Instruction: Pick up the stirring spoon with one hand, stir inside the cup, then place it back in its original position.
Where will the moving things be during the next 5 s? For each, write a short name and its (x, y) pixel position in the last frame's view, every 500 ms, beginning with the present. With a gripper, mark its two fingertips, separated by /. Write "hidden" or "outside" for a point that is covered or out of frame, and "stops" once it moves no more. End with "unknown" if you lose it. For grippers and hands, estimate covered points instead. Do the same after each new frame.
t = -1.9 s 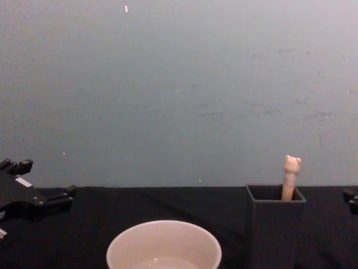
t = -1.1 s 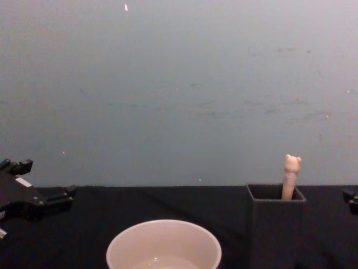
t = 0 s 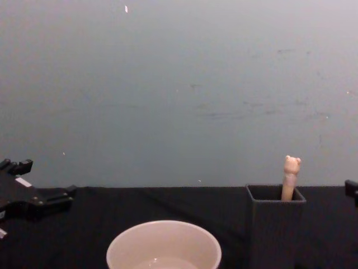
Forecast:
spoon with bear-shaped handle: (285, 215) (285, 215) (285, 215) (285, 215) (285, 215) (285, 215) (287, 214) (289, 213) (291, 201) (293, 166) (288, 117)
robot's right gripper: (351, 188)/outside (316, 195)/(351, 175) (288, 179)/(323, 165) (278, 173)/(312, 161) (274, 174)/(307, 162) (274, 173)/(307, 162) (280, 171)/(300, 164) (288, 169)/(296, 167) (285, 162)/(293, 160) (299, 119)/(306, 118) (307, 63)/(315, 64)

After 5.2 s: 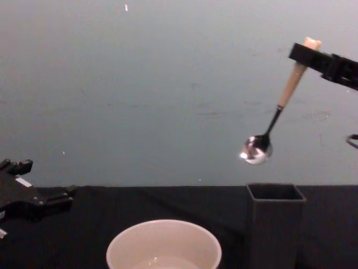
spoon with bear-shaped handle: (281, 103) (227, 122) (192, 174) (183, 211) (166, 213) (170, 214) (187, 214) (164, 231) (151, 211) (176, 207) (189, 214)
robot's right gripper: (296, 53)/(303, 54) (237, 70)/(245, 70) (190, 122)/(198, 120) (176, 160)/(184, 156) (154, 172)/(162, 167) (162, 158)/(170, 154) (178, 165)/(186, 160) (154, 184)/(162, 178) (142, 164)/(151, 159) (167, 152)/(175, 148) (187, 163)/(194, 158)

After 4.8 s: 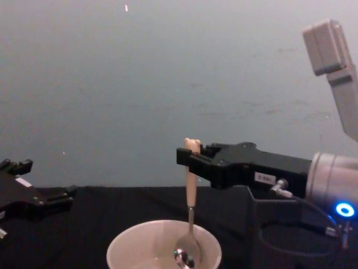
spoon with bear-shaped handle: (191, 204) (186, 228) (153, 234) (169, 228) (185, 222) (181, 223) (162, 221) (174, 200) (208, 161) (249, 122) (282, 123)
robot's right gripper: (183, 155)/(190, 151) (175, 181)/(182, 175) (142, 188)/(151, 181) (146, 165)/(154, 161) (179, 155)/(187, 151) (173, 181)/(181, 175) (144, 177)/(153, 172) (164, 153)/(172, 150) (207, 110)/(215, 109) (263, 56)/(271, 57) (295, 64)/(303, 65)

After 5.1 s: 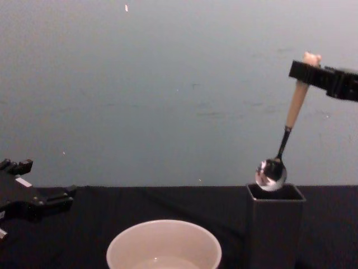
spoon with bear-shaped handle: (289, 123) (287, 161) (286, 193) (285, 208) (285, 210) (286, 211) (284, 214) stops
robot's right gripper: (296, 71)/(304, 71) (292, 108)/(300, 107) (285, 146)/(293, 145) (283, 163)/(290, 162) (283, 164)/(290, 163) (278, 164)/(293, 162) (270, 165)/(300, 161) (290, 125)/(330, 122) (322, 178)/outside (326, 200)/outside (325, 198)/outside

